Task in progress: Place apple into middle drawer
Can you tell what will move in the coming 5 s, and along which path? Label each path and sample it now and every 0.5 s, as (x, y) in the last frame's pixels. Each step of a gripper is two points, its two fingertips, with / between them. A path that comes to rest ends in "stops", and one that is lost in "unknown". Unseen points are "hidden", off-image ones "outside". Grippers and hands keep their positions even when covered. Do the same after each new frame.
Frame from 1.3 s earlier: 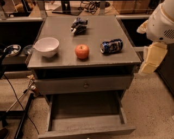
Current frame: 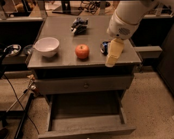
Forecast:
robot gripper with yellow fingers: (109, 66)/(108, 33) (101, 63)/(100, 33) (93, 60)/(92, 34) (87, 58)/(86, 35) (85, 59)/(85, 37) (83, 60)/(83, 40) (82, 61)/(82, 43) (81, 60)/(82, 46) (81, 59)/(82, 49) (81, 60)/(82, 49) (83, 59)/(84, 48)

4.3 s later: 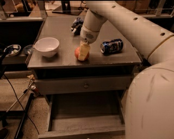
red apple: (82, 54) (83, 54) (87, 53) (91, 56) (96, 65) (97, 66) (99, 67) (100, 75) (99, 79) (98, 86) (94, 96)
robot gripper with yellow fingers: (81, 59)/(82, 49) (82, 60)/(83, 49) (86, 60)/(86, 48) (90, 64)/(91, 50) (95, 75)/(95, 60) (97, 76)/(97, 61) (98, 77)/(98, 62) (99, 84)/(99, 70) (99, 88)/(99, 74) (97, 94)/(97, 81) (92, 105)/(93, 93)

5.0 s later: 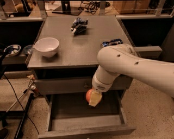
red apple: (94, 96) (92, 98) (90, 99) (90, 100) (90, 105) (89, 109) (89, 110) (86, 116) (86, 116) (86, 115) (86, 114)
robot gripper with yellow fingers: (92, 105)/(93, 93) (90, 106)/(91, 95) (87, 106)/(88, 96) (87, 107)/(89, 97) (87, 111)/(89, 102) (87, 115)/(88, 106) (86, 116)/(88, 107) (83, 121)/(85, 113) (83, 122)/(84, 113) (83, 120)/(85, 112) (82, 119)/(84, 111)

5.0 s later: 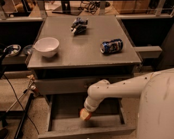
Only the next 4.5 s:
red apple: (86, 114) (84, 116) (83, 117) (84, 118) (84, 119) stops
robot gripper with yellow fingers: (82, 119)/(84, 111) (81, 121)/(83, 113) (80, 122)/(82, 114) (80, 123)/(82, 115) (80, 124)/(82, 116) (80, 124)/(82, 117) (80, 124)/(82, 117) (80, 124)/(82, 117) (79, 124)/(82, 115) (78, 125)/(82, 114)

